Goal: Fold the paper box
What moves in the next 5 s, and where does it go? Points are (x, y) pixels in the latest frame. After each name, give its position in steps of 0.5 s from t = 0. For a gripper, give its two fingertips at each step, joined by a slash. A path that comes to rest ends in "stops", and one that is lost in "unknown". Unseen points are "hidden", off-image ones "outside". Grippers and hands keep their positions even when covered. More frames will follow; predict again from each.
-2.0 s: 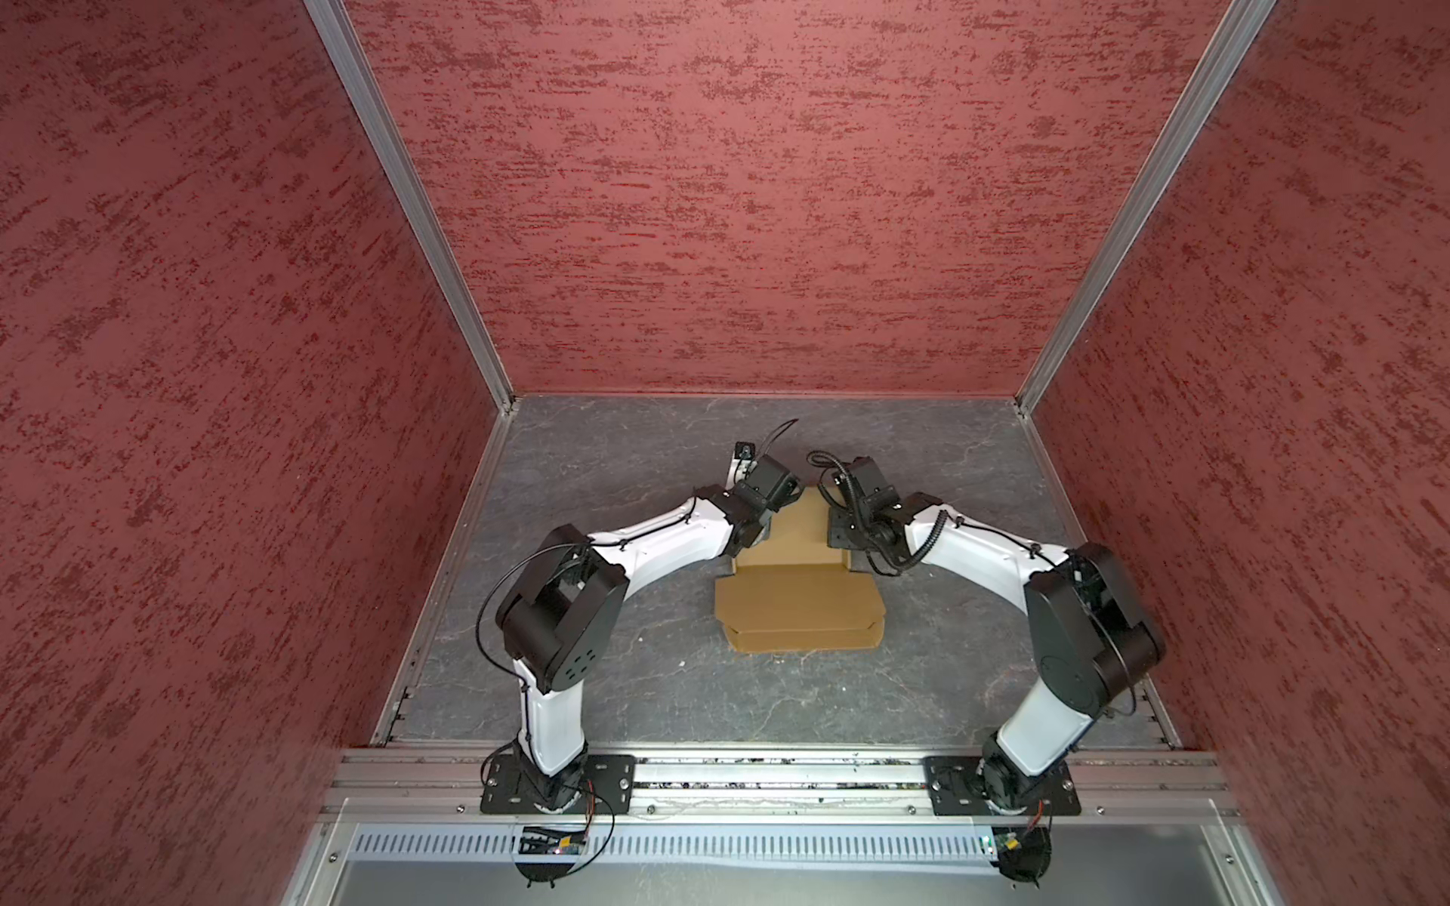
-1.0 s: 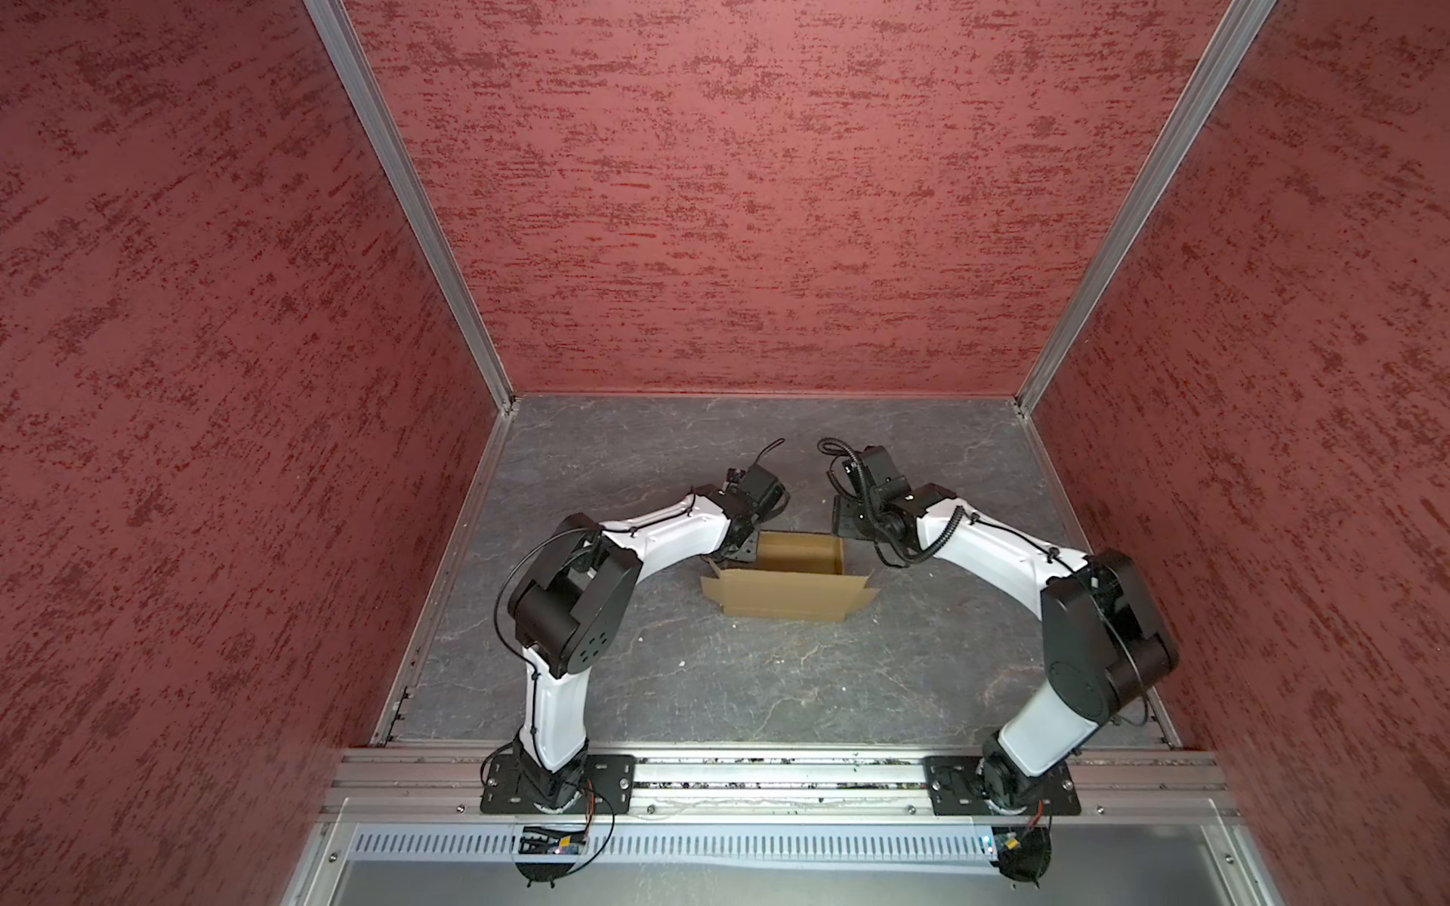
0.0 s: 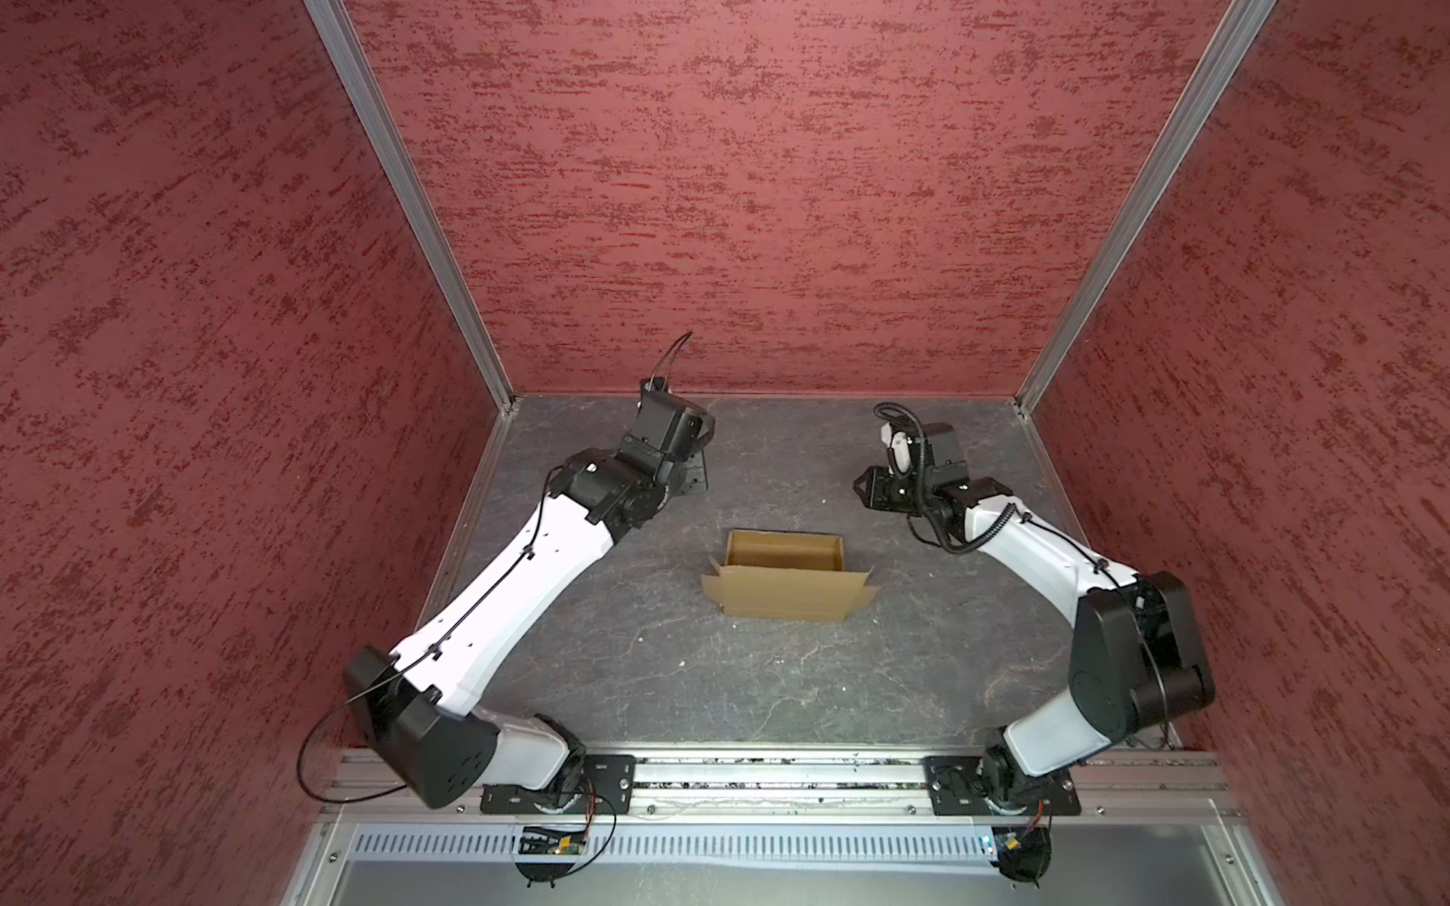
brown cardboard box: (786, 575) (786, 575) (786, 575) (789, 574) (798, 570) (807, 561) (812, 555) (800, 559) (777, 569) stops
robot's left gripper: (664, 460)/(694, 457) (694, 579)/(719, 579) (712, 624)/(730, 622) (729, 607)/(743, 605) (735, 586)/(747, 584) (733, 552)/(744, 550) (740, 526)/(751, 524) (744, 499)/(755, 498) (767, 489)/(778, 488) (765, 479)/(779, 477) (733, 464)/(772, 463)
robot's right gripper: (854, 485)/(870, 487) (841, 494)/(854, 494) (835, 504)/(846, 504) (837, 532)/(846, 532) (823, 549)/(831, 547) (806, 556)/(814, 554) (794, 547)/(801, 545) (784, 553)/(791, 551) (773, 550)/(780, 549) (761, 541)/(770, 539) (766, 536)/(777, 535)

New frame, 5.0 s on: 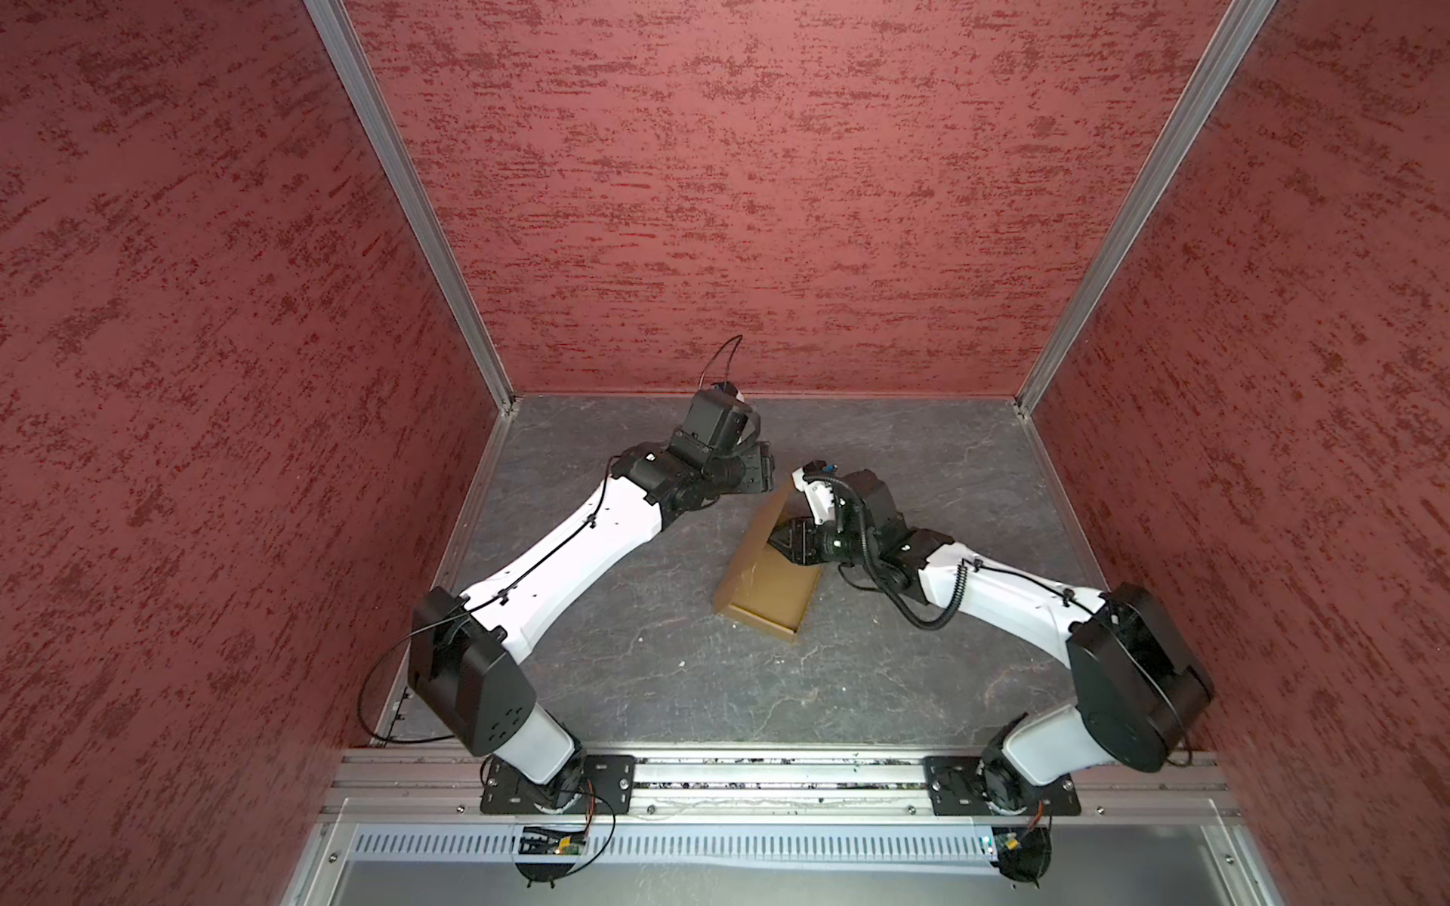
robot's left gripper: (733, 464)/(772, 463) (741, 496)/(779, 504) (744, 507)/(776, 519) (744, 507)/(768, 517) (756, 507)/(766, 512) (763, 504)/(764, 504) (764, 504)/(765, 504) (790, 514)/(790, 515) (795, 512)/(795, 513) (804, 524)/(805, 528) (802, 497)/(808, 531)
robot's right gripper: (766, 536)/(777, 535) (763, 524)/(774, 524) (759, 521)/(770, 523) (763, 520)/(772, 523) (792, 528)/(801, 532) (822, 517)/(831, 522) (840, 512)/(850, 517) (862, 508)/(872, 514) stops

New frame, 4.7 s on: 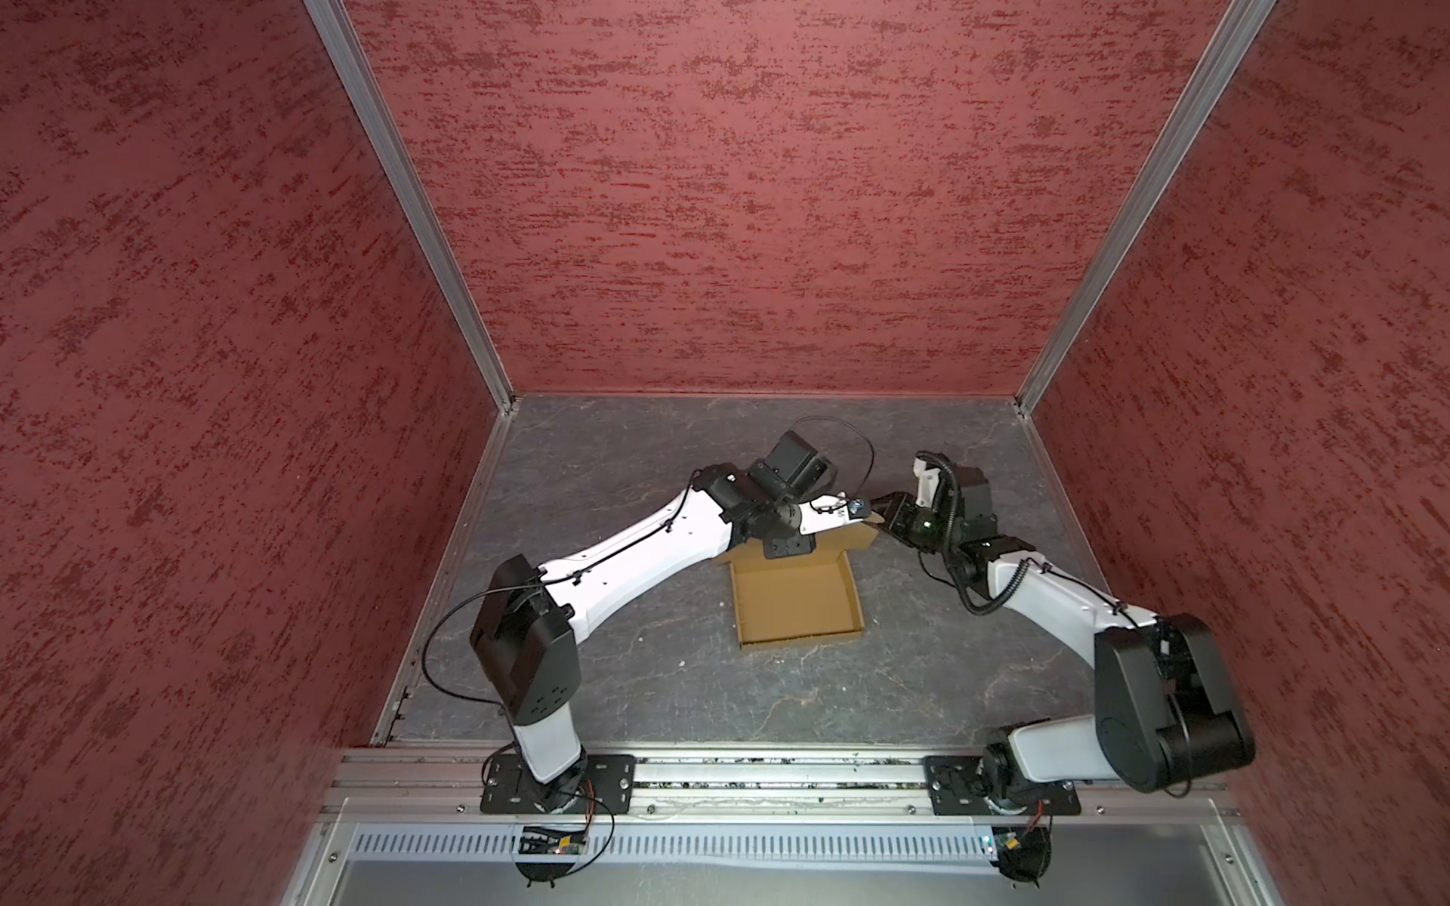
robot's left gripper: (805, 522)/(805, 527) (796, 489)/(806, 526) (723, 472)/(754, 493) (662, 584)/(697, 591) (694, 568)/(729, 577) (695, 541)/(726, 547) (707, 536)/(730, 542) (714, 541)/(724, 543) (719, 539)/(729, 542) (730, 538)/(737, 540) (730, 531)/(731, 531)

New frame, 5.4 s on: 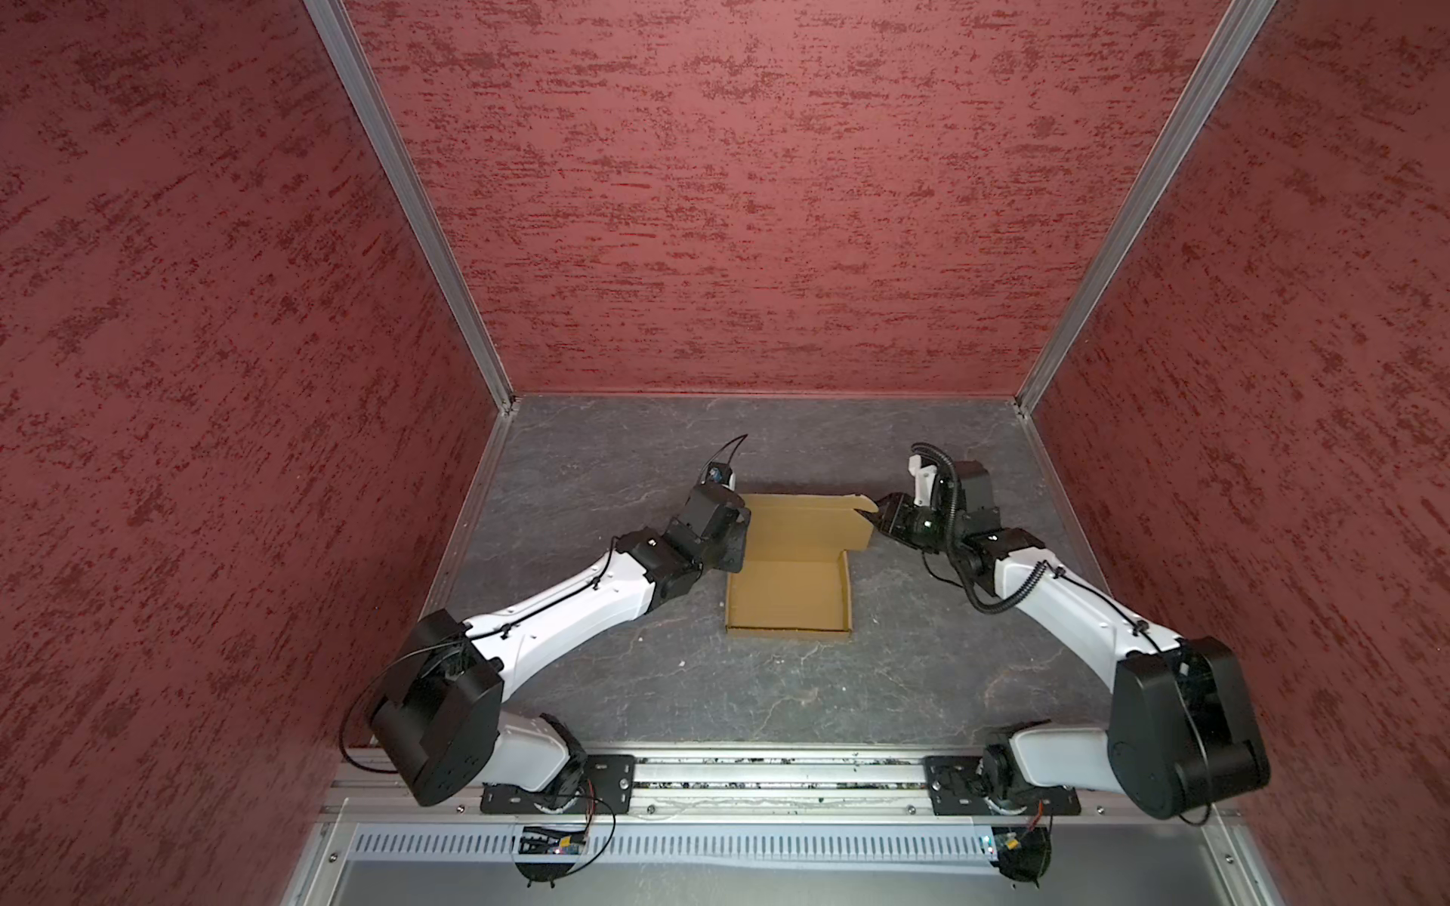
robot's right gripper: (864, 509)/(877, 515) (883, 518)/(899, 522) (871, 490)/(895, 486) (853, 487)/(874, 480) (848, 484)/(867, 477) (846, 485)/(854, 482) (845, 499)/(848, 498) (842, 513)/(845, 512) (842, 533)/(845, 532) (831, 553)/(835, 551) (830, 564)/(834, 562)

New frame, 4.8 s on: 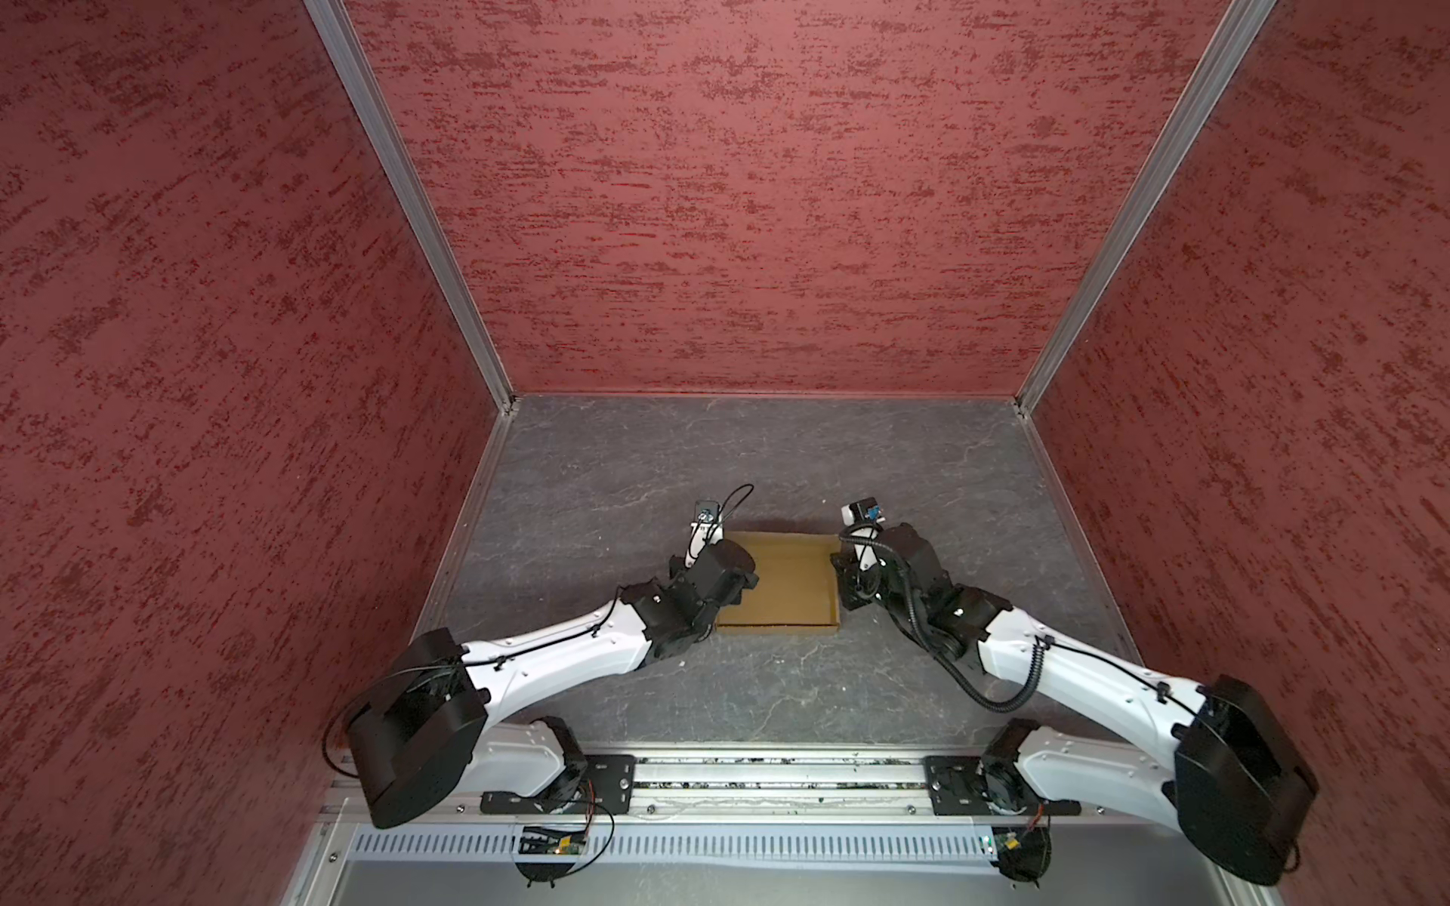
brown cardboard box: (782, 580) (785, 587) (785, 590) (776, 588) (765, 584) (758, 582) stops
robot's left gripper: (718, 552)/(719, 553) (719, 568)/(720, 568) (721, 577)/(722, 577) (714, 589)/(715, 589) (704, 600)/(704, 599) (690, 604)/(703, 603) (691, 610)/(718, 608) (692, 624)/(728, 622) (670, 639)/(709, 632) (617, 630)/(655, 616) (635, 628)/(672, 616)
robot's right gripper: (830, 560)/(835, 558) (830, 576)/(835, 575) (834, 584)/(839, 583) (833, 591)/(838, 589) (829, 598)/(845, 593) (839, 610)/(859, 603) (845, 595)/(867, 589) (817, 549)/(834, 545) (769, 566)/(781, 563) (768, 583)/(778, 581) (766, 592)/(774, 590)

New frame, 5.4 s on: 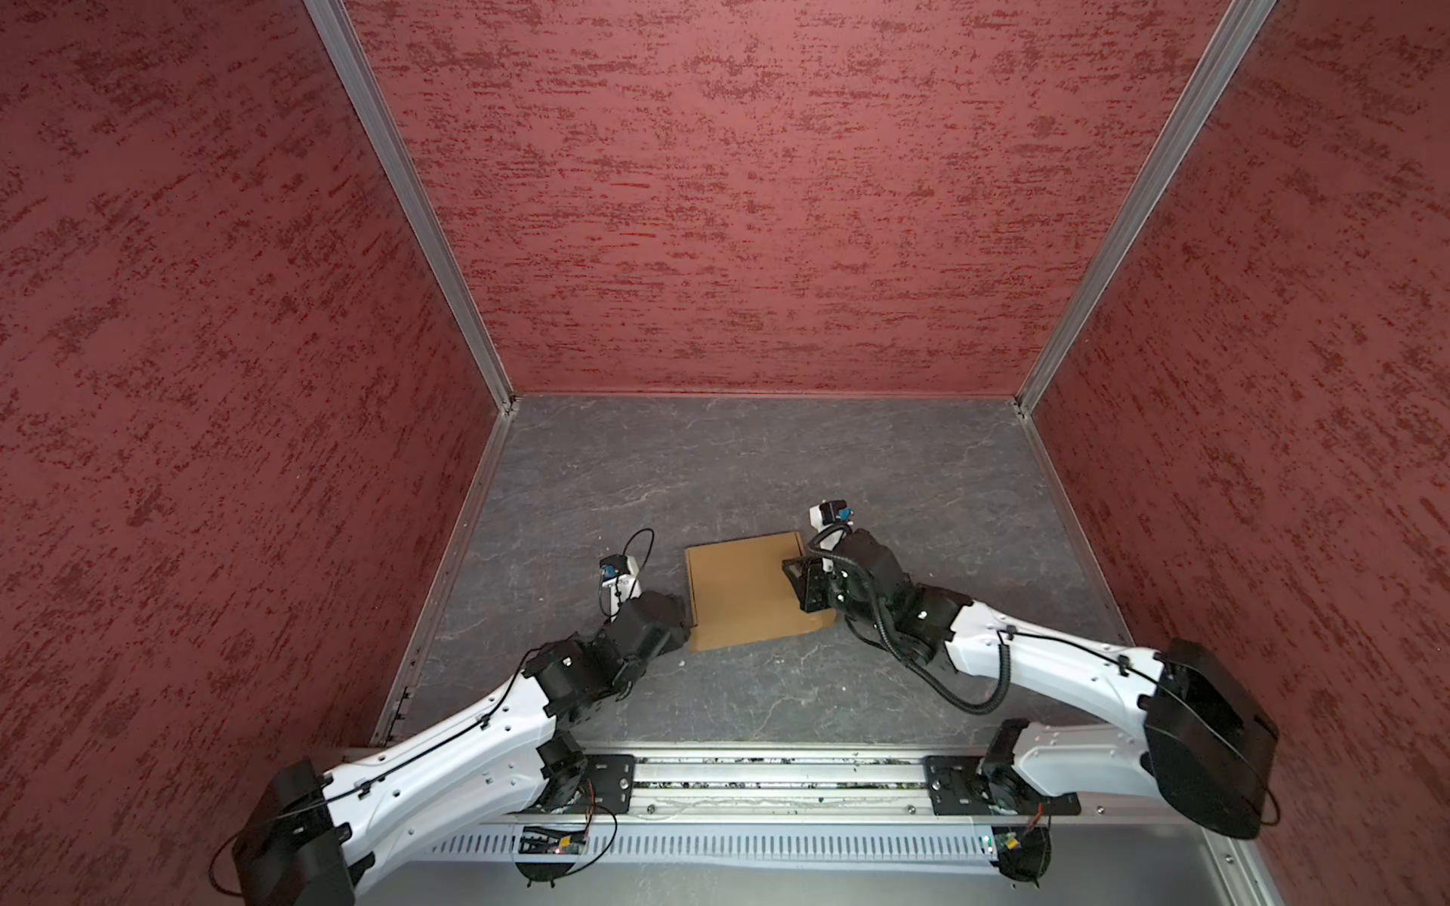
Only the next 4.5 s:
robot's left gripper: (648, 614)/(682, 602) (671, 585)/(699, 576) (682, 579)/(701, 574) (681, 586)/(695, 583) stops
robot's right gripper: (783, 566)/(795, 564) (806, 561)/(822, 560) (825, 547)/(840, 547) (826, 543)/(840, 544) (824, 543)/(836, 543) (822, 543)/(834, 543) (821, 542)/(833, 542) (823, 540)/(842, 541) (813, 554)/(838, 557) (802, 554)/(826, 557)

